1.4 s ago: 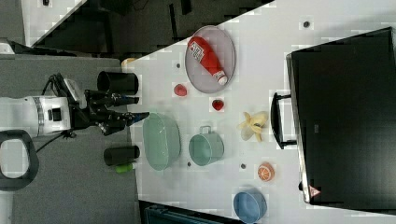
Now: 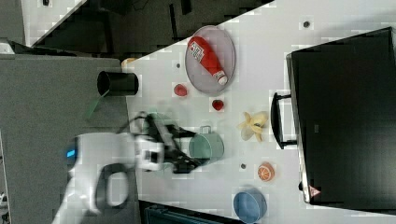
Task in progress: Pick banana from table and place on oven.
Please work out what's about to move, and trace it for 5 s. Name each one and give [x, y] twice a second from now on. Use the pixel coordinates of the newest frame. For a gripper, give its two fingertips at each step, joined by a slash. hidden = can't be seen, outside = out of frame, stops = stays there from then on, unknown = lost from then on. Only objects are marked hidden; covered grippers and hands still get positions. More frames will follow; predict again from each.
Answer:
peeled toy banana: [253, 125] [253, 125] [251, 124] [249, 122] [238, 121] [183, 120] [168, 120] [219, 113] [311, 123] [347, 124] [350, 123]
black robot gripper: [197, 134]/[210, 160] [217, 123]/[230, 146] [229, 119]/[241, 137] [234, 119]/[243, 131] [230, 119]/[236, 126] [175, 119]/[183, 128] [159, 118]/[167, 128] [207, 113]/[216, 124] [294, 124]/[305, 135] [330, 123]/[345, 135] [285, 122]/[306, 142]

